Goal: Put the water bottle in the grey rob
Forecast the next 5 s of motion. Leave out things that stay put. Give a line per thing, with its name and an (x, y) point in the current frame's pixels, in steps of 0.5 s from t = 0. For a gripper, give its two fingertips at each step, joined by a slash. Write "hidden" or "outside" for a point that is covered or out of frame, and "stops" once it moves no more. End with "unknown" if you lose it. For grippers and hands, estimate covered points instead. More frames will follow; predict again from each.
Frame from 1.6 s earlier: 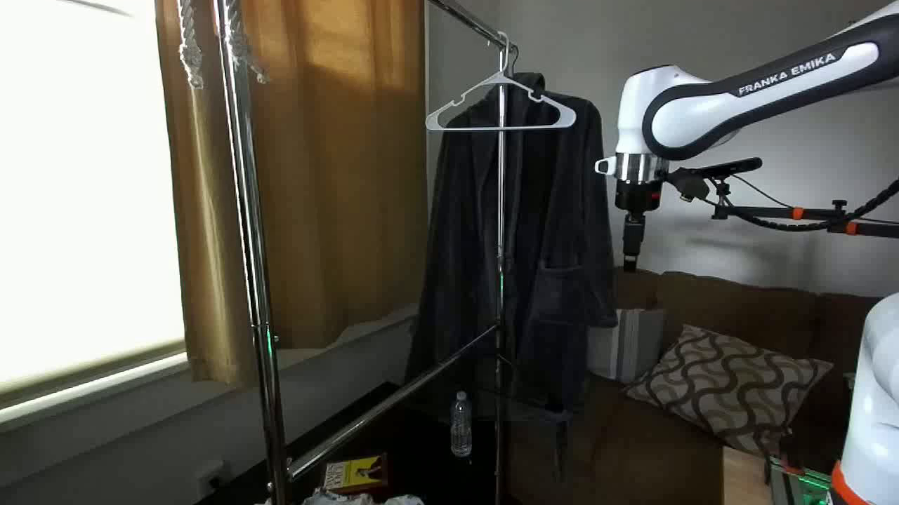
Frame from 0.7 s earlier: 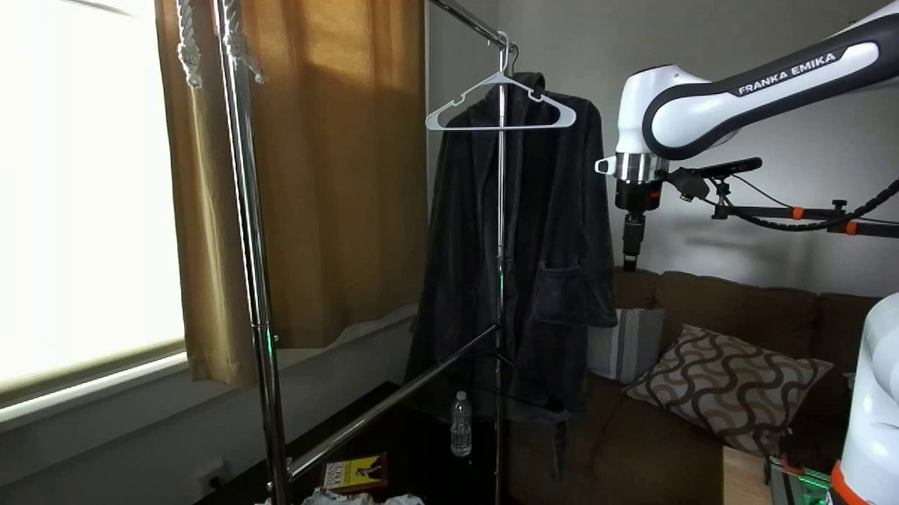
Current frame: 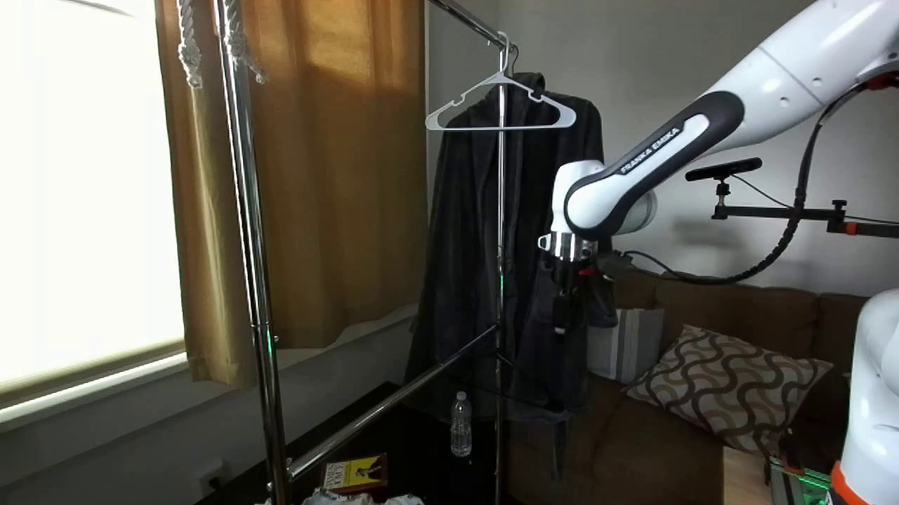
gripper: (571, 328)/(562, 343) (563, 369)/(551, 386) (538, 351)/(523, 367) (519, 391)/(496, 404) (534, 450)/(513, 468) (536, 478)/(517, 499) (505, 449)/(482, 467) (506, 433)/(482, 446) (501, 416)/(483, 428) (470, 391)/(452, 404) (465, 387)/(447, 400)

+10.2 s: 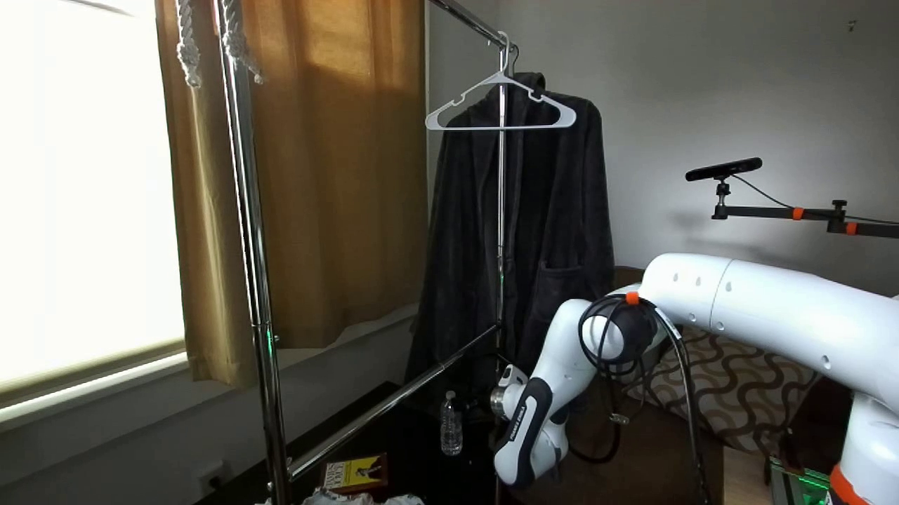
gripper: (475, 393)/(452, 402) (466, 384)/(443, 394) (461, 382)/(439, 393) (456, 385)/(438, 394) (448, 388)/(443, 391) (445, 390)/(445, 390) (448, 393)/(444, 395) (462, 384)/(445, 393) (468, 381)/(447, 392) stops

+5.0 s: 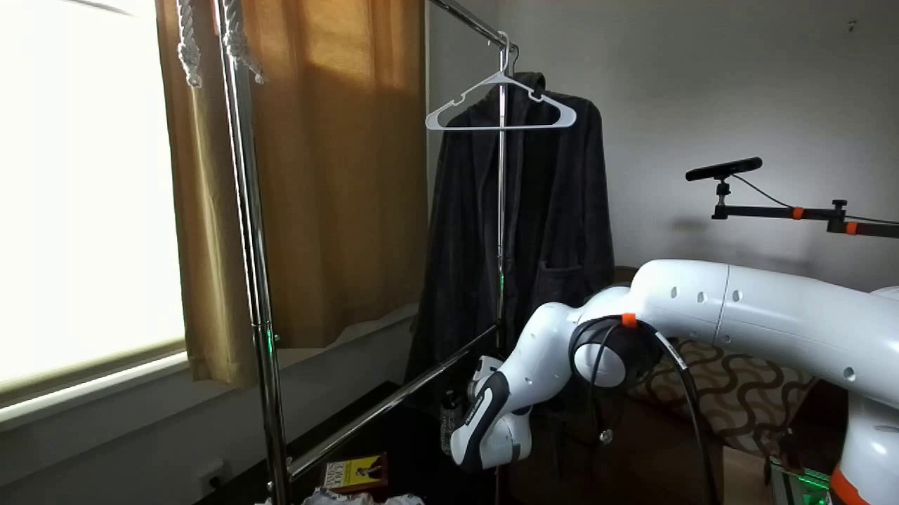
gripper: (469, 382)/(445, 398) (462, 378)/(443, 391) (454, 393)/(439, 404) (455, 395)/(443, 404) (453, 394)/(444, 401) (447, 396)/(440, 401) (448, 407)/(441, 412) (465, 409)/(458, 415) (466, 400)/(459, 406) (447, 394)/(441, 401) (444, 391)/(438, 399)

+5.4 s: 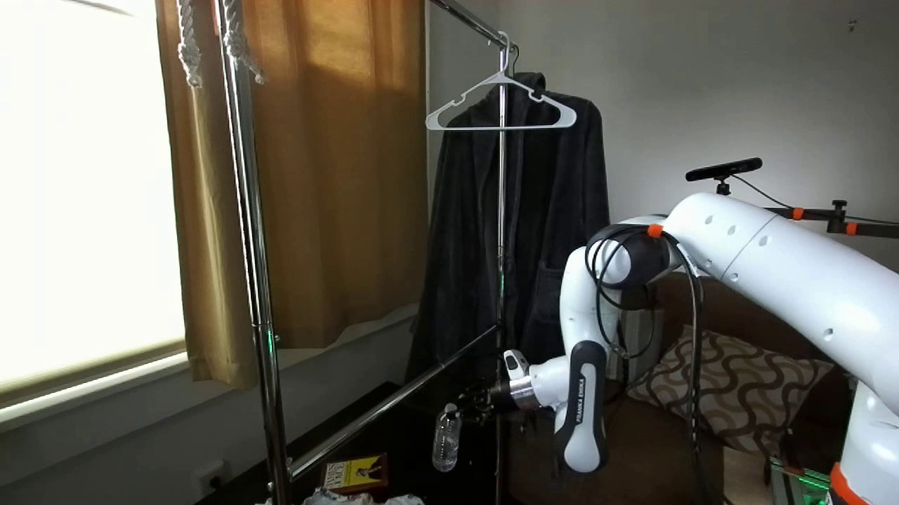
clear plastic water bottle: (447, 439) (469, 415) (492, 390) (513, 366) (517, 338) (520, 311) (527, 287) (540, 267) (552, 248) (556, 241) (558, 240)
gripper: (450, 407)/(448, 417) (481, 384)/(483, 395) (511, 355)/(510, 364) (523, 332)/(519, 338) (516, 292)/(510, 298) (520, 285)/(514, 290) (541, 241)/(534, 247) (566, 193)/(558, 199) (561, 210)/(553, 215) (566, 203)/(558, 208) (558, 218)/(551, 224)

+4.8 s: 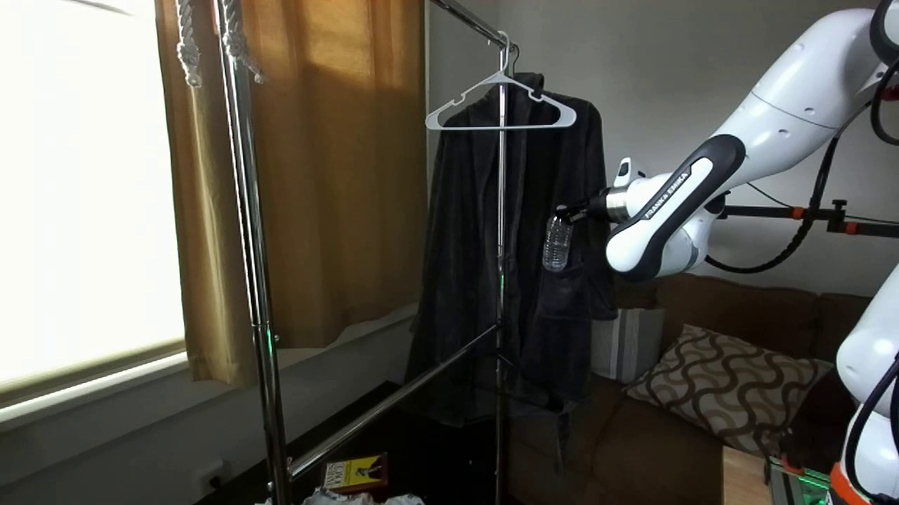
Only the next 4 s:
clear plastic water bottle: (558, 240) (559, 241) (560, 242) (559, 246) (558, 258) (557, 266) (552, 276) (547, 285) (542, 293)
dark grey robe: (511, 254) (508, 254) (508, 254) (508, 255) (508, 254) (499, 254) stops
gripper: (563, 210)/(555, 215) (559, 216)/(551, 222) (566, 203)/(559, 211) (556, 214)/(550, 223) (553, 231)/(548, 241) (553, 240)/(547, 248) (560, 241)/(552, 245) (561, 252)/(549, 257) (557, 216)/(536, 228)

